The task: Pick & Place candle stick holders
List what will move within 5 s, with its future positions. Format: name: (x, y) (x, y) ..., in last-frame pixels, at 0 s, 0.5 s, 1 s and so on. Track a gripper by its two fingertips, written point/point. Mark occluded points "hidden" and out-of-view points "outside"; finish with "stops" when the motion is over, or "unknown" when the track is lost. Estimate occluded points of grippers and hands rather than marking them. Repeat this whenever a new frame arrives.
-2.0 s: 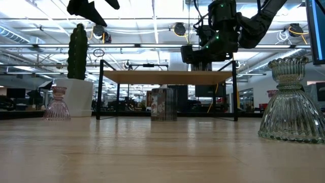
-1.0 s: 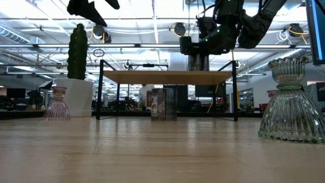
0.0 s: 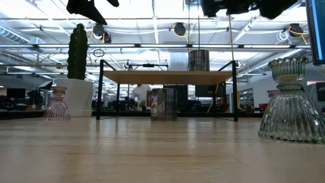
robot's left gripper: (108, 25)/(119, 7) (122, 16)/outside (141, 19)/outside (153, 37)/(172, 14) (157, 62)/(178, 53) (145, 70)/(166, 67) (149, 89)/(171, 89) (149, 96)/(171, 96) (154, 99)/(175, 98) stops
robot's right gripper: (210, 17)/(226, 15) outside outside outside outside stops

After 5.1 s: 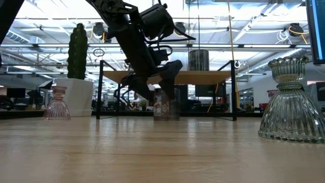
ribbed smoky glass candle holder with tag: (167, 104) (172, 104) (173, 104) (173, 104) (173, 104) (173, 104) (173, 104) (173, 104) (172, 104) (171, 104) (174, 103)
robot's left gripper: (155, 100)/(175, 98) (161, 97)/(181, 93) (161, 97)/(183, 92) (161, 97)/(184, 90) (159, 89)/(183, 76) (155, 93)/(179, 77) (150, 96)/(173, 81) (148, 101)/(171, 87) (149, 102)/(169, 90) (155, 99)/(168, 90) (163, 94)/(168, 90)

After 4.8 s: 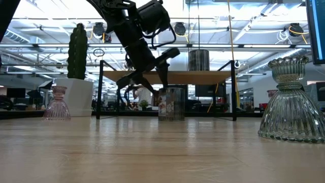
ribbed smoky glass candle holder with tag: (171, 104) (178, 102) (185, 100) (190, 91) (193, 54) (188, 21) (182, 11) (176, 0) stops
robot's left gripper: (160, 96)/(168, 90) (165, 92)/(167, 91) (169, 90)/(169, 90) (172, 86)/(172, 86) (173, 47)/(173, 47) (166, 18)/(166, 18) (164, 4)/(164, 4) (160, 0)/(160, 0) stops

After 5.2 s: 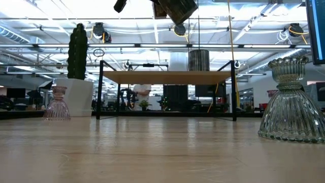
ribbed smoky glass candle holder with tag: (176, 1) (176, 1) (176, 1) (176, 0) (177, 0) (180, 0) (181, 0) (186, 0) (187, 2) (189, 2) (194, 3)
robot's left gripper: (161, 0)/(161, 0) (161, 0)/(161, 0) (161, 0)/(161, 0) (161, 0)/(161, 0) outside outside outside outside (169, 0)/(169, 0) (168, 2)/outside (144, 15)/(149, 9)
robot's right gripper: outside outside outside outside outside outside outside outside/(186, 4) (175, 5)/(182, 10) (176, 7)/(184, 11) (179, 4)/(190, 10)

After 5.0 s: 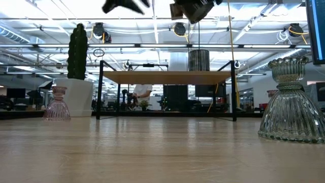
ribbed smoky glass candle holder with tag: (194, 3) (187, 13) (171, 42) (171, 52) (171, 55) (171, 58) (169, 60) (170, 60) (172, 60) (173, 60) (177, 60)
robot's left gripper: (144, 15)/(149, 9) (113, 34)/(119, 32) (100, 44)/(105, 40) (97, 45)/(102, 41) (97, 45)/(102, 41) (97, 45)/(102, 41) stops
robot's right gripper: (179, 4)/(190, 10) (174, 5)/(188, 16) (161, 34)/(178, 40) (162, 44)/(179, 49) (162, 49)/(180, 53) (162, 54)/(179, 57) (161, 56)/(178, 61) (160, 55)/(179, 59) (161, 50)/(179, 51) (163, 49)/(181, 47) (164, 51)/(179, 44)

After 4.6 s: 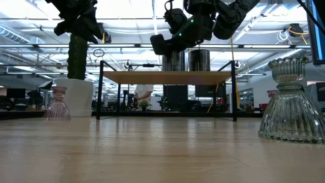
ribbed smoky glass candle holder with tag: (174, 60) (177, 60) (180, 59) stops
robot's right gripper: (163, 49)/(180, 46) (165, 52)/(179, 43) (169, 55)/(179, 44) (167, 49)/(178, 38) (166, 26)/(178, 22) (173, 40)/(174, 39) (176, 43)/(176, 43) (183, 45)/(183, 45) (184, 50)/(184, 50) (185, 53)/(185, 53) (185, 53)/(185, 53)

